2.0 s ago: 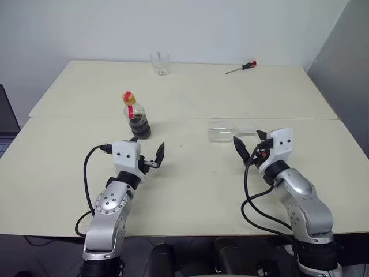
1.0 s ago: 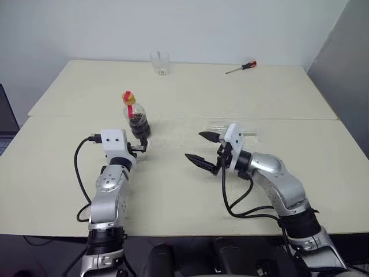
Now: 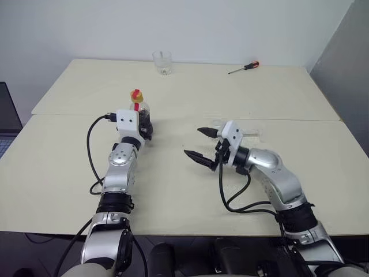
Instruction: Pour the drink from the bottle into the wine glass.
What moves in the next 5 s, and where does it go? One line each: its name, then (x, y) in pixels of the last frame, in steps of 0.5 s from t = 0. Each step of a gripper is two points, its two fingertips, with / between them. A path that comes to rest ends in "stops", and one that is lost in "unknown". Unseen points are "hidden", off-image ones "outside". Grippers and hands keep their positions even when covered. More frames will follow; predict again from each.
plastic bottle of dark drink: (142, 117) (176, 122) (185, 134) (186, 137) (187, 136) (189, 136) (189, 136) (190, 135) (190, 134) (190, 133) (193, 131)
yellow bottle cap with red tape: (137, 95) (174, 101) (184, 113) (185, 115) (186, 115) (187, 116) (188, 116) (189, 115) (190, 114) (190, 114) (194, 111)
left gripper: (130, 118)/(150, 121) (166, 120)/(185, 123) (176, 130)/(194, 133) (176, 132)/(196, 136) (176, 131)/(197, 137) (180, 130)/(201, 136) (183, 127)/(203, 133) (183, 127)/(203, 133) (183, 127)/(204, 134) (183, 127)/(202, 134) (185, 124)/(205, 130)
right gripper: (184, 151)/(197, 129) (184, 109)/(202, 91) (186, 110)/(204, 94) (183, 115)/(201, 98) (180, 116)/(198, 100) (180, 114)/(198, 99) (180, 114)/(198, 98) (180, 112)/(197, 98) (180, 109)/(190, 100) (184, 104)/(192, 101) (176, 108)/(195, 97)

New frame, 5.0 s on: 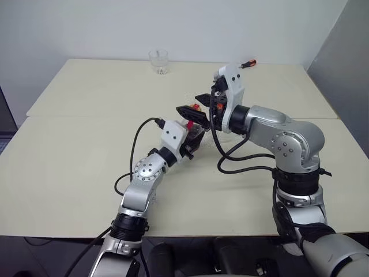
plastic bottle of dark drink: (193, 131) (193, 131) (194, 133) (196, 135) (198, 137) (197, 131) (195, 131) stops
yellow bottle cap with red tape: (194, 111) (194, 113) (196, 114) (198, 117) (199, 119) (197, 110) (195, 111) stops
left gripper: (185, 124)/(205, 130) (185, 124)/(206, 129) (186, 126)/(205, 133) (187, 129)/(205, 138) (189, 131)/(206, 141) (189, 123)/(209, 128) (187, 123)/(207, 128) (187, 123)/(206, 129) (187, 123)/(206, 129) stops
right gripper: (176, 108)/(195, 97) (180, 104)/(189, 99) (183, 110)/(188, 103) (185, 116)/(187, 108) (189, 122)/(187, 111) (197, 115)/(197, 93) (191, 106)/(208, 91) (182, 103)/(207, 93) (180, 108)/(200, 98) (184, 108)/(196, 101) (184, 110)/(191, 103)

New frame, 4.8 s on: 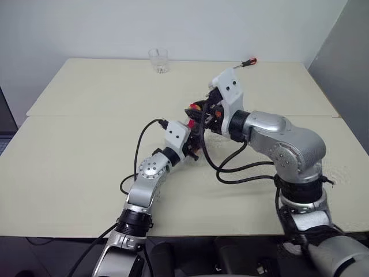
right gripper: (184, 110)/(193, 103) (183, 111)/(188, 103) (181, 113)/(183, 103) (180, 116)/(182, 101) (174, 100)/(187, 83) (170, 88)/(193, 71) (168, 98)/(192, 84) (171, 95)/(194, 85) (177, 98)/(200, 87) (183, 101)/(205, 89) (188, 107)/(210, 93)

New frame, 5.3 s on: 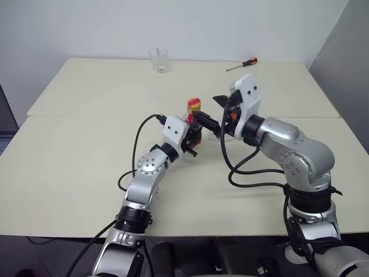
yellow bottle cap with red tape: (194, 104) (194, 104) (194, 104) (194, 104) (195, 104) (195, 103) (194, 103) (194, 103) (192, 101) (195, 97) (215, 85)
right gripper: (191, 111)/(213, 98) (185, 111)/(205, 97) (174, 106)/(196, 92) (175, 99)/(196, 87) (178, 100)/(200, 88) (181, 104)/(203, 91) (180, 107)/(201, 92) (180, 107)/(198, 93) (181, 103)/(194, 94) (186, 96)/(196, 91) (208, 83)/(217, 80)

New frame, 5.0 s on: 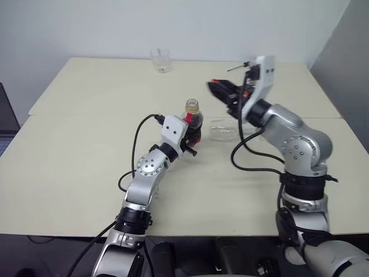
plastic bottle of dark drink: (192, 124) (163, 117) (125, 119) (122, 123) stops
yellow bottle cap with red tape: (215, 85) (308, 137) (290, 146) stops
clear wine glass: (232, 132) (232, 132) (232, 132) (232, 132) (232, 132) (232, 132) (234, 132) (232, 132) (223, 126) (208, 118) (192, 110)
left gripper: (183, 118)/(202, 124) (152, 114)/(172, 115) (115, 118)/(134, 116) (111, 123)/(132, 121) (110, 132)/(138, 130) (125, 146)/(152, 149) (164, 140)/(185, 153) (176, 144)/(195, 158) (176, 143)/(195, 158) (172, 142)/(192, 156) (169, 141)/(189, 153)
right gripper: (208, 83)/(217, 80) (301, 133)/(312, 130) (283, 139)/(298, 139) (283, 122)/(310, 124) (274, 113)/(300, 111) (256, 129)/(274, 116) (244, 139)/(256, 125) (241, 138)/(248, 128) (230, 133)/(235, 127) (213, 127)/(217, 123) (195, 122)/(200, 119)

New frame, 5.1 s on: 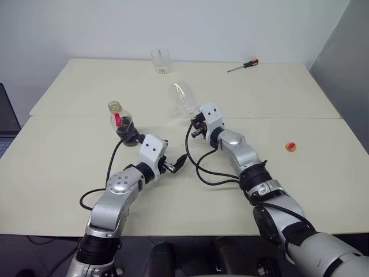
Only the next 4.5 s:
plastic bottle of dark drink: (125, 125) (127, 125) (127, 127) (123, 128) (120, 129) (118, 130) (118, 129) (118, 128) stops
yellow bottle cap with red tape: (291, 147) (292, 149) (290, 151) (286, 150) (283, 148) (282, 147) hidden hidden (285, 146) (287, 146)
clear wine glass: (189, 108) (199, 114) (210, 123) (213, 126) (205, 124) (195, 124) (193, 125) (194, 124) stops
left gripper: (168, 140)/(188, 153) (168, 139)/(188, 151) (168, 138)/(188, 151) (165, 140)/(184, 153) (160, 143)/(180, 155) (157, 144)/(177, 157) (149, 147)/(170, 157) (135, 152)/(157, 158) (114, 154)/(140, 155) (104, 139)/(131, 139)
right gripper: (191, 121)/(197, 118) (201, 128)/(207, 125) (207, 136)/(212, 133) (206, 138)/(212, 135) (199, 137)/(205, 134) (190, 137)/(196, 134) (198, 137)/(206, 131) (215, 137)/(226, 124) (227, 129)/(240, 108) (210, 130)/(222, 106)

